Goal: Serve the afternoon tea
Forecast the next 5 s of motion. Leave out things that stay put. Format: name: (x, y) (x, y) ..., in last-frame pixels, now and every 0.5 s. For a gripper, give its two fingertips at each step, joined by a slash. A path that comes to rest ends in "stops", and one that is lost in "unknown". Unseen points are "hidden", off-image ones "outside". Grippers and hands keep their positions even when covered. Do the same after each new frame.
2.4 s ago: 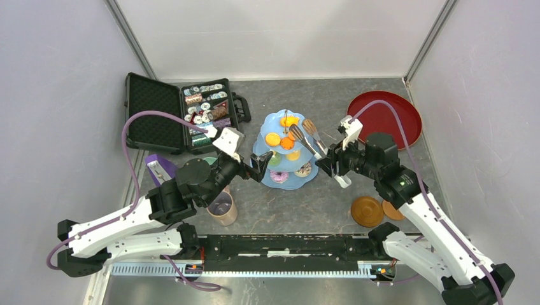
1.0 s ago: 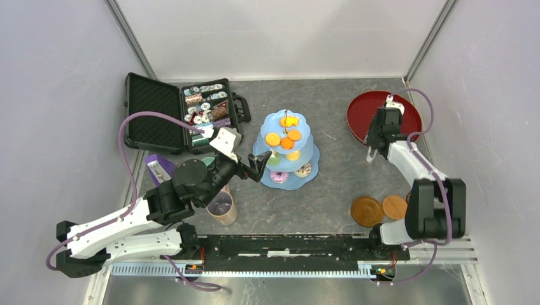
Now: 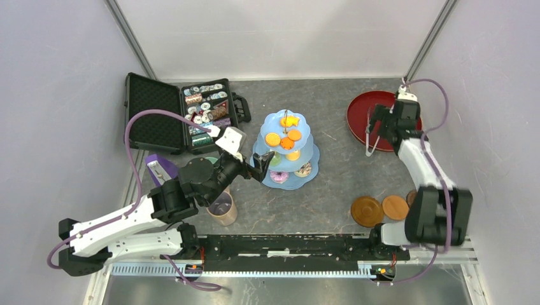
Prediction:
large brown coaster: (367, 211) (367, 211) (367, 211) (361, 207) (347, 189) (341, 176) stops
tall pink mug: (222, 206) (222, 206) (222, 206) (222, 206) (222, 206) (222, 206) (222, 206) (222, 206) (222, 206) (223, 207) (260, 210)
robot's left gripper: (248, 136)/(274, 151) (242, 129)/(269, 143) (238, 124)/(266, 136) (235, 129)/(263, 141) (232, 128)/(261, 139) (232, 128)/(261, 140) (228, 127)/(257, 138) (201, 126)/(230, 130) (196, 127)/(224, 129) (199, 126)/(228, 129) (202, 126)/(232, 129)
robot's right gripper: (371, 127)/(394, 134) (326, 187)/(348, 184) (342, 196)/(366, 200) (336, 198)/(359, 204) (322, 177)/(343, 181) (316, 169)/(337, 171) (292, 180)/(312, 171) (231, 202)/(252, 191) (219, 199)/(237, 193) (232, 195)/(233, 195) (271, 197)/(271, 197)

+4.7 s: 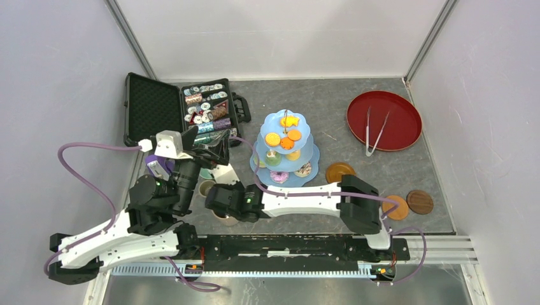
tall pink mug: (224, 207) (284, 211) (326, 188) (342, 173) (341, 171) (342, 170) stops
robot's left gripper: (200, 126)/(230, 129) (203, 126)/(233, 129) (206, 126)/(237, 130) (210, 126)/(241, 131) (210, 126)/(241, 131) (211, 126)/(242, 131) (211, 126)/(242, 131) (213, 126)/(243, 132) (217, 126)/(248, 133) (218, 118)/(246, 126) (227, 121)/(256, 130)
robot's right gripper: (235, 196)/(236, 195) (293, 200)/(293, 200) (337, 183)/(338, 183) (357, 163)/(357, 163) (354, 164)/(354, 164) (355, 163)/(355, 163) (355, 164)/(356, 164) (351, 163)/(362, 164) (357, 160)/(384, 165) (389, 180)/(408, 197) (386, 188)/(401, 205)

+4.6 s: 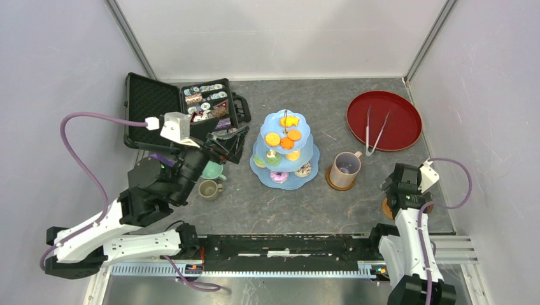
light orange coaster: (395, 207) (389, 198) (382, 191) (376, 184) (374, 180) stops
robot's left gripper: (222, 118)/(251, 126) (228, 122)/(256, 132) (226, 127)/(255, 137) (222, 125)/(250, 135) (224, 126)/(253, 136) (224, 126)/(253, 136) (220, 125)/(249, 135) (212, 123)/(242, 130) (191, 123)/(220, 125) stops
robot's right gripper: (389, 187)/(407, 204) (383, 184)/(397, 199) (375, 173)/(382, 181) (368, 167)/(374, 174) (365, 163)/(371, 170) (373, 152)/(388, 161) (335, 148)/(353, 140) (246, 193)/(259, 175) (219, 186)/(231, 171) (222, 181)/(231, 171) (218, 177)/(225, 169)

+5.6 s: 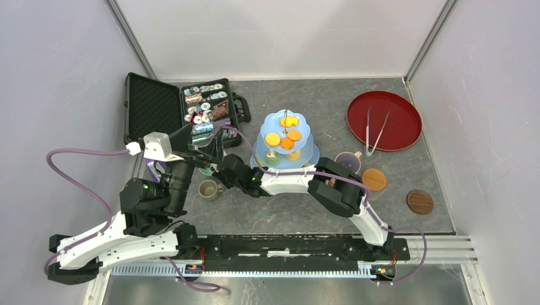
mint green cup: (209, 165) (214, 151) (268, 171) (326, 154) (362, 147) (377, 163) (377, 173) (377, 174) hidden (377, 174) (377, 174)
robot's left gripper: (195, 124)/(224, 127) (197, 123)/(227, 127) (197, 123)/(227, 127) (199, 123)/(230, 127) (200, 123)/(231, 128) (202, 124)/(233, 128) (204, 124)/(235, 129) (204, 124)/(235, 129) (207, 125)/(237, 131) (210, 124)/(240, 130) (223, 126)/(253, 133)
robot's right gripper: (221, 174)/(223, 172) (226, 163)/(228, 161) (277, 184)/(279, 181) (330, 170)/(333, 169) (368, 151)/(371, 152) (374, 185)/(377, 186) (372, 184)/(374, 185) (365, 183)/(376, 188) (375, 170)/(394, 179) (407, 178)/(420, 194) (405, 181)/(416, 195)

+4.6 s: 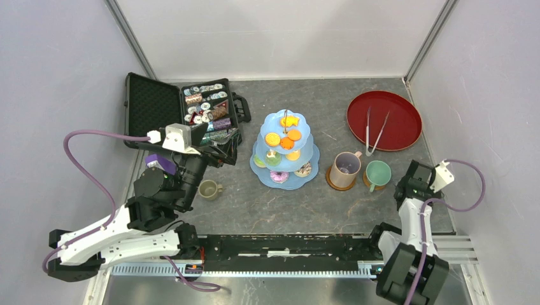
robot's left gripper: (211, 123)/(241, 129) (225, 128)/(255, 136) (222, 130)/(252, 138) (221, 129)/(250, 137) (228, 130)/(257, 139) (225, 126)/(255, 135) (215, 125)/(245, 133) (192, 123)/(220, 125) (184, 128)/(212, 128) (186, 129)/(214, 129) (188, 129)/(216, 130)
robot's right gripper: (406, 186)/(419, 202) (404, 177)/(414, 189) (396, 167)/(402, 173) (396, 162)/(402, 168) (397, 159)/(403, 166) (391, 134)/(412, 144) (309, 150)/(326, 135) (239, 194)/(249, 170) (219, 196)/(227, 173) (217, 199)/(221, 178) (216, 194)/(217, 186)

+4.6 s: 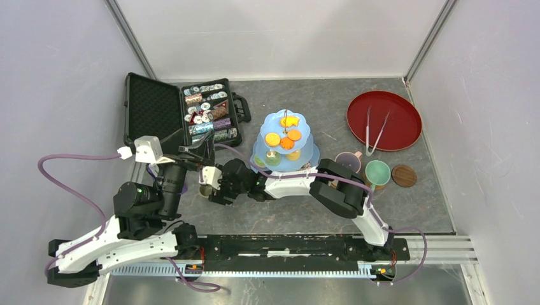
small olive cup: (209, 190) (211, 191) (220, 192) (257, 189) (308, 162) hidden hidden hidden hidden hidden (405, 175)
robot's left gripper: (186, 129)/(215, 129) (188, 129)/(216, 130) (187, 128)/(217, 130) (189, 128)/(219, 130) (194, 128)/(225, 130) (197, 128)/(228, 130) (199, 128)/(230, 132) (210, 128)/(241, 133) stops
robot's right gripper: (217, 200)/(221, 179) (216, 192)/(217, 188) (227, 196)/(228, 193) (262, 198)/(263, 195) (313, 172)/(316, 169) (373, 144)/(377, 145) (395, 175)/(398, 177) (397, 172)/(400, 174) (404, 178)/(407, 180) (401, 181)/(403, 183) (395, 158)/(418, 172)

